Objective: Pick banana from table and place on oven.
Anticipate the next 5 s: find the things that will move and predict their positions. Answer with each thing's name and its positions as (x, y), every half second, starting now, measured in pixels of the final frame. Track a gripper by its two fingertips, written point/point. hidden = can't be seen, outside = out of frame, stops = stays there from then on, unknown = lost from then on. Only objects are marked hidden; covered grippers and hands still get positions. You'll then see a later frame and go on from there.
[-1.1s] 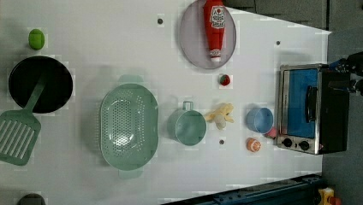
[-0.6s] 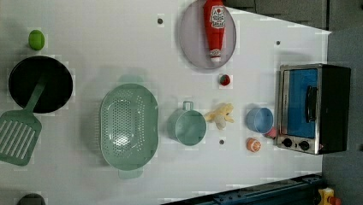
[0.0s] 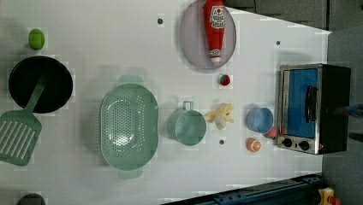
peeled toy banana: (221, 116) (221, 116) (221, 116) (221, 116) (221, 115) (223, 113) (243, 105) (300, 98) (346, 100) (354, 106) (356, 113)
black robot gripper: (334, 110)/(347, 135) (266, 109)/(284, 127) (241, 101)/(257, 118) (222, 104)/(237, 119) (212, 112)/(225, 125) (216, 110)/(226, 117) (237, 103)/(246, 110) (291, 95)/(303, 105) (340, 95)/(351, 106) (349, 101)/(360, 112) (352, 107)/(361, 118)

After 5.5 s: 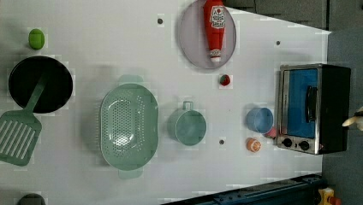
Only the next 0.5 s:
peeled toy banana: (357, 119) (345, 120)
black robot gripper: (355, 114)/(361, 125) (351, 108)/(361, 134)

